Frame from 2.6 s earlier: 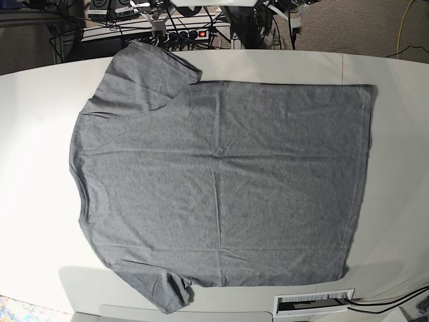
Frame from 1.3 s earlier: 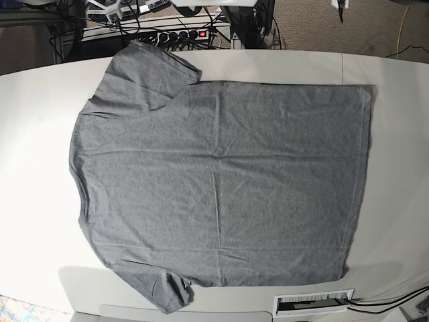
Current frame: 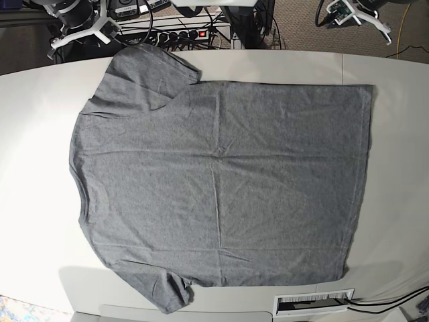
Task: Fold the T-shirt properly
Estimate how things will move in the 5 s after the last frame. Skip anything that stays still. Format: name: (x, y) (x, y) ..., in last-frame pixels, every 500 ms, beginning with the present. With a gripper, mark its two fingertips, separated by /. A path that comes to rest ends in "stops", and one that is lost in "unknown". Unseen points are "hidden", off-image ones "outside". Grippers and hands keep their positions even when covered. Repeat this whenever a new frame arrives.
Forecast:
grey T-shirt: (215, 178) (215, 178) (215, 178) (215, 178) (215, 178) (215, 177) (216, 171) (216, 169) (216, 168) stops
robot's left gripper: (327, 29)/(327, 28) (336, 69)/(335, 67) (336, 79)/(332, 65) (354, 94)/(351, 81) (365, 102)/(362, 89) (360, 98)/(358, 90) (349, 71)/(348, 70) (347, 65)/(347, 64) stops
robot's right gripper: (91, 40)/(91, 40) (86, 50)/(85, 52) (90, 45)/(87, 49) (91, 44)/(88, 48) (90, 47)/(87, 50) (90, 47)/(87, 50) (96, 37)/(86, 53) (103, 36)/(92, 54) (108, 45)/(97, 61) (102, 51)/(98, 59) (105, 42)/(104, 44)

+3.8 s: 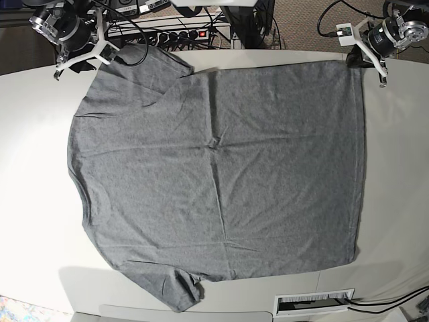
grey T-shirt: (216, 168) (216, 167) (216, 166) (217, 162) (218, 156) (220, 150) (219, 164) (219, 179) (220, 185) stops
robot's left gripper: (347, 65)/(346, 64) (347, 66)/(346, 65) (347, 66)/(346, 65) (354, 54)/(354, 52) (367, 46)/(367, 44) (362, 67)/(362, 66) (371, 129)/(370, 128) (387, 156)/(386, 155) (385, 167)/(384, 166) (383, 169)/(379, 164) (367, 153)/(361, 144)
robot's right gripper: (100, 46)/(88, 63) (111, 47)/(101, 64) (102, 50)/(101, 51) (97, 40)/(96, 41) (73, 52)/(72, 53) (82, 71)/(80, 72) (86, 109)/(85, 110) (79, 144)/(77, 145) (92, 173)/(91, 174) (97, 180)/(96, 181) (104, 164)/(94, 170)

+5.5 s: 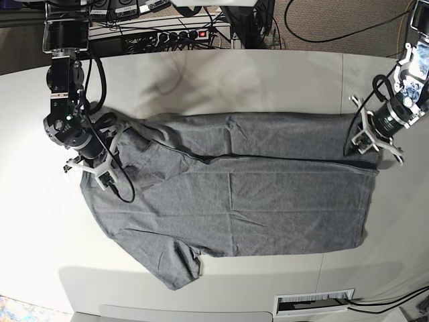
grey T-shirt: (221, 187) (221, 185) (220, 184) (218, 178) (215, 155) (217, 136) (219, 129) stops
robot's left gripper: (349, 157)/(349, 157) (347, 125)/(347, 125) (349, 148)/(349, 148) (352, 127)/(352, 126) (349, 87)/(349, 87) (349, 68)/(349, 67) (369, 125)/(369, 124) (389, 192)/(384, 189) (382, 197)/(372, 194) (370, 192)/(359, 189) (380, 206)/(369, 203)
robot's right gripper: (115, 158)/(115, 159) (112, 124)/(112, 124) (113, 122)/(112, 122) (107, 114)/(107, 114) (99, 88)/(99, 88) (94, 81)/(94, 81) (81, 114)/(80, 114) (80, 141)/(76, 143) (81, 143)/(71, 148) stops

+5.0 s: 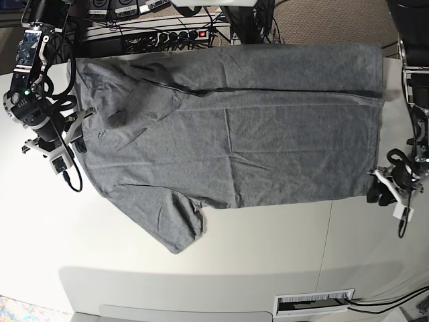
grey T-shirt: (219, 129) (219, 129) (219, 129) (219, 129) (220, 131) (220, 132) (221, 133) (222, 133) stops
robot's left gripper: (380, 206)/(369, 203) (367, 198)/(356, 194) (370, 198)/(359, 194) (354, 188)/(353, 188) (358, 201)/(357, 201) (358, 209)/(357, 209) (366, 212)/(365, 211) (366, 212)/(365, 211) (371, 217)/(370, 216) (371, 215)/(370, 214) (369, 207)/(368, 206)
robot's right gripper: (82, 143)/(72, 148) (81, 141)/(71, 146) (82, 141)/(72, 146) (81, 156)/(71, 161) (80, 195)/(70, 198) (104, 213)/(93, 219) (104, 193)/(94, 199) (106, 189)/(103, 191) (93, 192)/(93, 192) (87, 194)/(83, 197) (96, 202)/(91, 206)

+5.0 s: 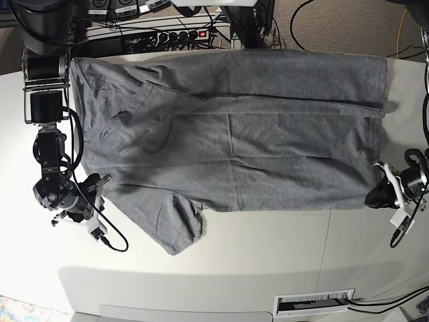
grey T-shirt: (223, 135) (223, 135) (223, 135) (221, 134) (219, 120) (217, 106) (216, 103) (216, 100) (214, 100) stops
robot's left gripper: (369, 207)/(368, 206) (369, 207)/(368, 206) (369, 207)/(368, 206) (371, 203)/(369, 202) (373, 176)/(372, 175) (382, 145)/(381, 145) (379, 124)/(378, 123) (376, 98)/(375, 97) (374, 110)/(369, 104) (358, 118)/(353, 111) (325, 107)/(319, 100)
robot's right gripper: (96, 202)/(91, 206) (104, 188)/(91, 197) (99, 183)/(98, 183) (97, 189)/(96, 190) (82, 154)/(81, 155) (72, 134)/(70, 135) (72, 124)/(71, 125) (72, 124)/(71, 125) (72, 111)/(70, 112) (74, 110)/(64, 118) (86, 149)/(75, 156)

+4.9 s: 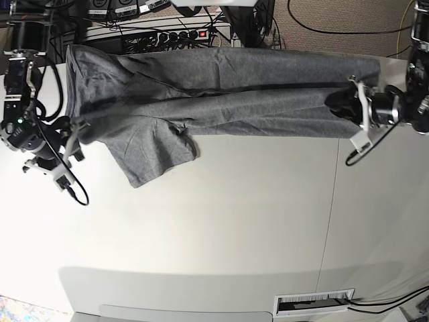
robot's left gripper: (329, 111)/(324, 105) (324, 107)/(319, 100) (319, 88)/(314, 82) (319, 90)/(314, 84) (319, 90)/(314, 84) (319, 90)/(314, 84) (319, 92)/(313, 86) (319, 92)/(314, 86) stops
robot's right gripper: (80, 151)/(69, 158) (89, 151)/(79, 157) (111, 172)/(100, 176) (117, 164)/(107, 168) (126, 176)/(115, 179) (123, 160)/(113, 163) (127, 146)/(126, 147) (125, 152)/(124, 153) (138, 109)/(137, 109) (100, 84)/(100, 85) (87, 80)/(78, 85)

